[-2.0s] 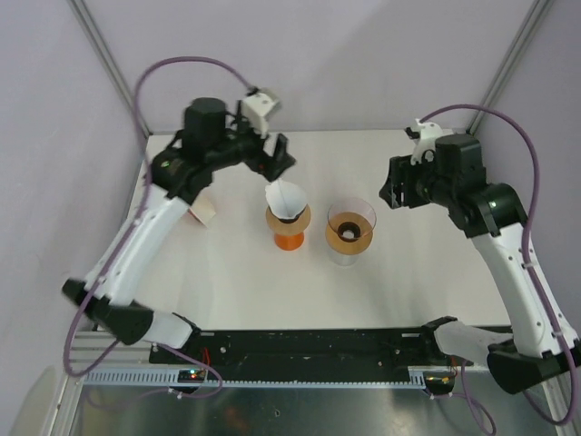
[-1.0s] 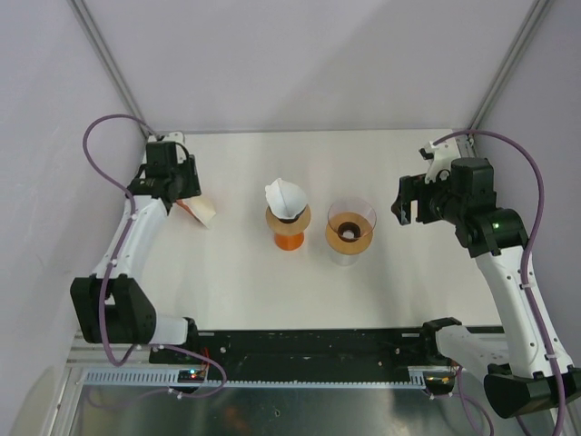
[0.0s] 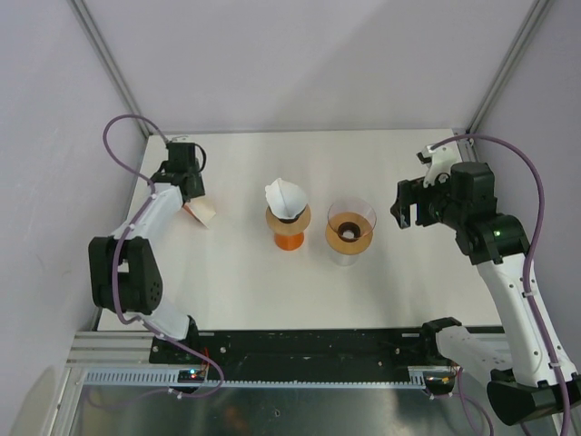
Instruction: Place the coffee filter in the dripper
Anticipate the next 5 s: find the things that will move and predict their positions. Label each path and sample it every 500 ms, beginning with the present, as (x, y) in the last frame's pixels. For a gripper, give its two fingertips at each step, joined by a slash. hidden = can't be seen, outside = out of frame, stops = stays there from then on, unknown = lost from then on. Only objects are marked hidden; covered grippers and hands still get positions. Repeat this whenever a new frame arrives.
white paper coffee filter: (194, 200) (194, 200) (195, 201) (195, 201) (195, 201) (195, 200) (194, 197) (196, 190) (199, 183) (208, 181) (213, 182)
robot's left gripper: (182, 193)/(195, 191) (180, 190)/(193, 188) (178, 189)/(190, 186) (182, 190)/(188, 189) (189, 190)/(189, 190) (186, 185)/(186, 185) (180, 177)/(180, 177) (179, 177)/(179, 177) (182, 164)/(182, 164) (192, 164)/(192, 164) (195, 165)/(195, 165)
robot's right gripper: (392, 209)/(420, 200) (389, 213)/(417, 202) (387, 215)/(415, 203) (385, 216)/(412, 203) (383, 218)/(410, 203) (383, 218)/(410, 203) (376, 214)/(401, 200) (336, 204)/(359, 187) (256, 220)/(277, 193) (228, 222)/(245, 195) (228, 217)/(242, 194)

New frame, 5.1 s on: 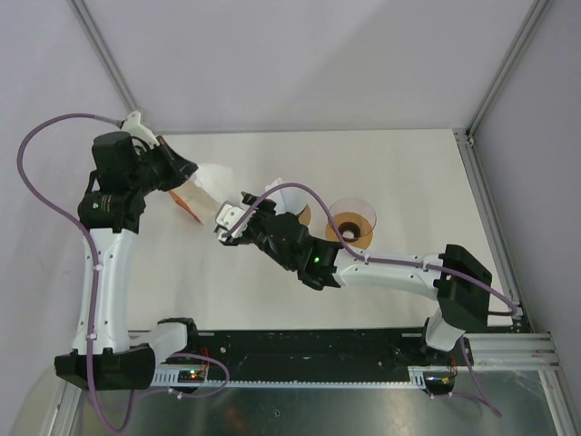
white paper coffee filter: (213, 182) (215, 181) (216, 180) (217, 179) (232, 176) (259, 136) (311, 156) (353, 177) (350, 186) stops
robot's left gripper: (195, 165)/(195, 165) (196, 165)/(196, 165) (197, 166)/(197, 166) (198, 166)/(198, 166) (190, 164)/(210, 158) (187, 134)/(212, 131) (289, 147)/(310, 163) (339, 155)/(357, 172) (343, 158)/(353, 166) (342, 172)/(351, 179) (340, 169)/(340, 169)
robot's right gripper: (229, 215)/(242, 193) (231, 208)/(242, 192) (232, 200)/(238, 192) (236, 192)/(236, 192) (247, 177)/(247, 177) (277, 150)/(277, 150) (350, 160)/(350, 160) (363, 191)/(363, 191) (358, 194)/(358, 194) (358, 191)/(358, 191) (364, 191)/(364, 191)

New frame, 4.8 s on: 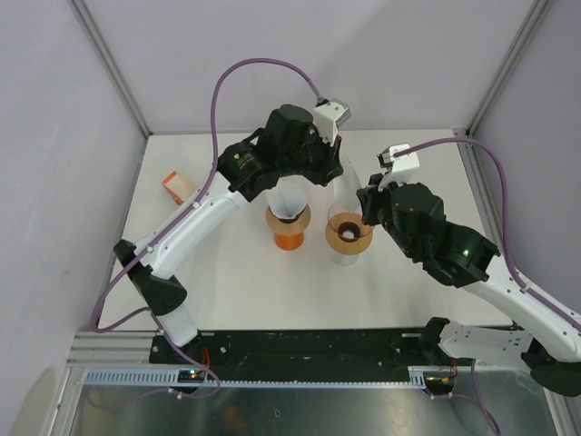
white paper coffee filter: (347, 183) (347, 184) (347, 184) (355, 186) (366, 191) (363, 207) (354, 217) (351, 217) (347, 213) (348, 207) (348, 198)
robot's left gripper: (340, 170)/(342, 171) (341, 173)/(341, 173) (343, 175)/(343, 175) (342, 177)/(342, 177) (333, 170)/(346, 182) (317, 160)/(335, 177) (320, 177)/(337, 192) (329, 191)/(345, 203) (333, 191)/(339, 196) (339, 193)/(339, 193) (344, 187)/(344, 187)
robot's right gripper: (360, 190)/(360, 190) (350, 188)/(357, 186) (347, 176)/(357, 173) (360, 172)/(360, 172) (384, 178)/(384, 178) (361, 200)/(361, 200) (357, 214)/(357, 214) (352, 216)/(352, 216) (356, 209)/(356, 209) (363, 200)/(363, 200) (352, 199)/(358, 197)

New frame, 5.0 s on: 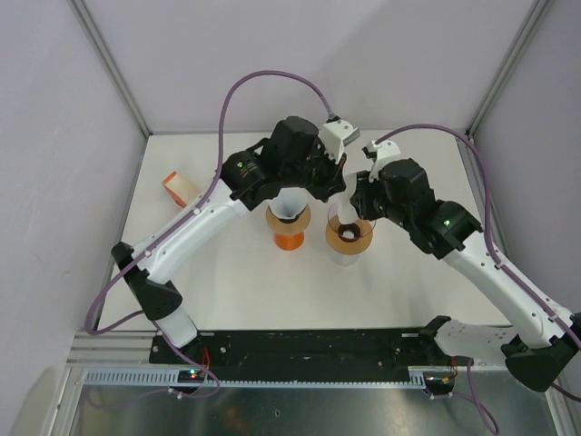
white paper coffee filter: (348, 197) (356, 184) (349, 174) (345, 167) (352, 169) (359, 193) (349, 215) stops
robot's left gripper: (344, 187)/(344, 187) (340, 181)/(347, 187) (329, 154)/(342, 164) (333, 155)/(333, 155) (334, 155)/(335, 156) (325, 157)/(343, 174) (327, 176)/(346, 196) (333, 190)/(340, 197) (339, 197)/(339, 197) (337, 201)/(337, 201) (338, 206)/(338, 206)
robot's right gripper: (352, 199)/(359, 197) (360, 182)/(360, 182) (344, 169)/(344, 169) (348, 164)/(348, 164) (357, 161)/(357, 161) (375, 194)/(375, 194) (359, 223)/(359, 223) (359, 224)/(359, 224) (357, 221)/(362, 220) (370, 204)/(379, 202) (349, 206)/(349, 206)

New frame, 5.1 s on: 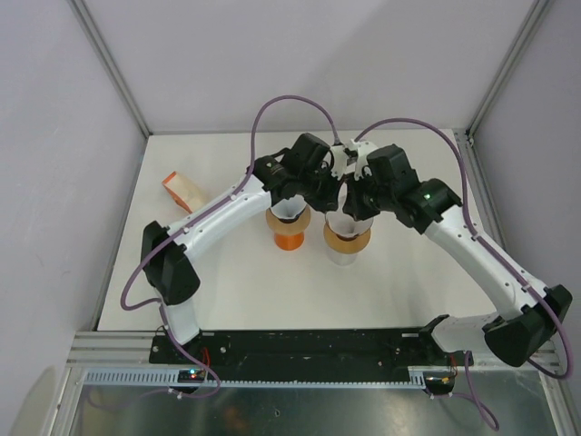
robot's left gripper: (337, 207)/(337, 207) (329, 210)/(334, 214) (330, 202)/(338, 208) (330, 184)/(339, 192) (299, 159)/(311, 166) (289, 154)/(302, 161) (289, 155)/(302, 161) (290, 155)/(303, 162) (264, 146)/(281, 154) (163, 160)/(193, 160) (129, 198)/(162, 192)
robot's right gripper: (345, 209)/(345, 209) (348, 209)/(348, 209) (352, 218)/(352, 218) (350, 224)/(350, 224) (343, 217)/(343, 217) (340, 231)/(340, 231) (341, 232)/(341, 232) (341, 218)/(341, 218) (370, 180)/(370, 180) (426, 195)/(438, 198) (429, 208)/(456, 221)

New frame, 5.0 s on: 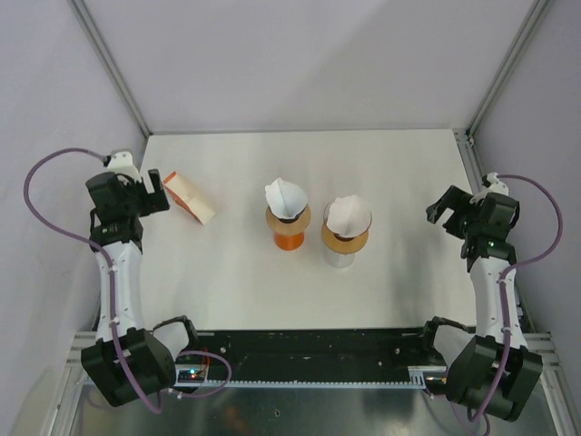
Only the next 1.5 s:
robot's left gripper: (129, 199)/(162, 193) (143, 217)/(174, 211) (153, 229)/(183, 224) (153, 223)/(183, 219)
robot's right gripper: (429, 208)/(456, 221) (423, 221)/(449, 232) stops

